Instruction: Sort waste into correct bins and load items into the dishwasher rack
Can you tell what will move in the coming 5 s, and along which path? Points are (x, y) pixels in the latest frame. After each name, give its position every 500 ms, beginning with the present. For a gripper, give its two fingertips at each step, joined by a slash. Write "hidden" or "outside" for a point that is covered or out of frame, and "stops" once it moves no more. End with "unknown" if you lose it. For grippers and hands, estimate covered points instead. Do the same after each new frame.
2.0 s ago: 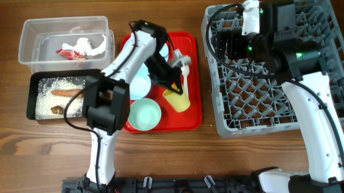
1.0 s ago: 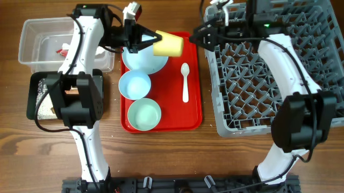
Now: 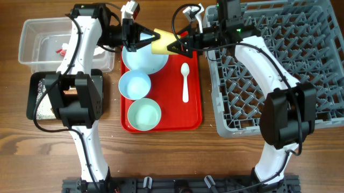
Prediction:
yellow cup: (166, 43) (180, 42) (194, 42) (218, 50) (246, 80) (237, 93) (232, 100) (232, 100) hidden hidden (232, 100)
light blue bowl: (135, 85) (135, 85) (135, 85) (135, 85) (135, 85) (135, 85) (135, 85) (135, 85) (135, 85) (164, 53) (193, 22)
robot's left gripper: (159, 36)/(159, 36) (159, 36)/(159, 34) (159, 37)/(159, 34) (158, 46)/(159, 44) (160, 51)/(162, 50) (161, 52)/(164, 50) (161, 52)/(164, 50) (110, 40)/(123, 38) (70, 37)/(99, 27) (64, 39)/(92, 25) (64, 39)/(92, 25)
robot's right gripper: (168, 48)/(171, 39) (168, 45)/(170, 38) (181, 38)/(185, 34) (221, 43)/(236, 42) (241, 82)/(259, 84) (232, 91)/(250, 93) (227, 66)/(253, 69) (168, 54)/(188, 51) (145, 83)/(151, 81) (149, 84)/(149, 84) (181, 33)/(181, 33)

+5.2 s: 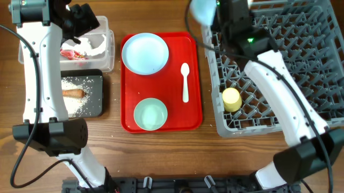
light blue bowl: (205, 9) (216, 13) (227, 16) (234, 23) (225, 37) (222, 39) stops
mint green bowl: (150, 114) (150, 114) (150, 114) (150, 114) (150, 114) (150, 114) (152, 113) (160, 109) (160, 107) (161, 105) (165, 102)
robot's right gripper: (236, 8)/(236, 8) (250, 8)/(250, 8) (241, 14)/(241, 14) (239, 20)/(240, 19) (211, 30)/(227, 15) (166, 69)/(181, 55) (154, 106)/(164, 103) (157, 108)/(167, 106) (153, 93)/(165, 90) (171, 102)/(182, 95) (179, 96)/(179, 96)

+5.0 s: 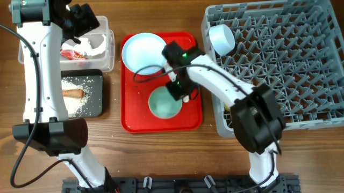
mint green bowl: (165, 102) (257, 23) (266, 19) (269, 17) (259, 26) (248, 38) hidden (247, 39) stops
white plastic spoon: (185, 82) (185, 82) (185, 82) (185, 82) (185, 82) (185, 82) (185, 82) (185, 82) (184, 82) (181, 82) (178, 79)
robot's right gripper: (179, 96)/(179, 96) (279, 26)/(280, 26) (294, 10)/(294, 10) (278, 14)/(278, 13) (251, 18)/(261, 10) (230, 23)/(251, 7) (178, 41)/(195, 35) (179, 73)/(191, 74) (178, 79)/(187, 80) (180, 77)/(182, 78) (177, 74)/(177, 74)

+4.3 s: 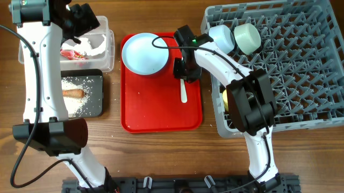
white plastic spoon: (183, 83) (179, 80) (176, 77) (176, 75) (226, 65) (258, 69) (255, 75) (253, 78) stops
robot's right gripper: (178, 77)/(185, 79) (177, 74)/(177, 74) (175, 74)/(175, 74) (174, 75)/(175, 75) (222, 38)/(223, 38) (274, 69)/(274, 70) (263, 65)/(267, 74) (238, 26)/(255, 35) (156, 48)/(170, 48) (156, 61)/(167, 61) (163, 68)/(167, 68)

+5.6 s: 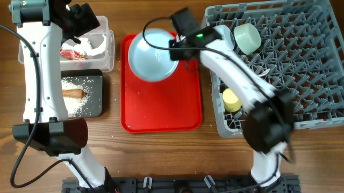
light blue plate: (154, 55) (260, 39) (293, 54) (296, 55) (295, 57) (292, 61) stops
robot's right gripper: (179, 51)/(179, 51) (297, 44)/(297, 44) (328, 41)/(329, 41) (322, 36)/(322, 36) (326, 36)/(326, 36) (292, 39)/(325, 25) (272, 38)/(310, 22) (266, 38)/(296, 38) (252, 58)/(289, 45) (242, 95)/(274, 88) (243, 99)/(272, 96)

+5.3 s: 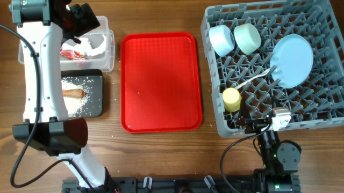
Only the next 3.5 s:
robot's left gripper: (64, 39)/(92, 25) (64, 41)/(93, 26) (59, 21)/(88, 5) (67, 76)/(94, 66) (76, 100)/(102, 94) (81, 106)/(106, 99) stops

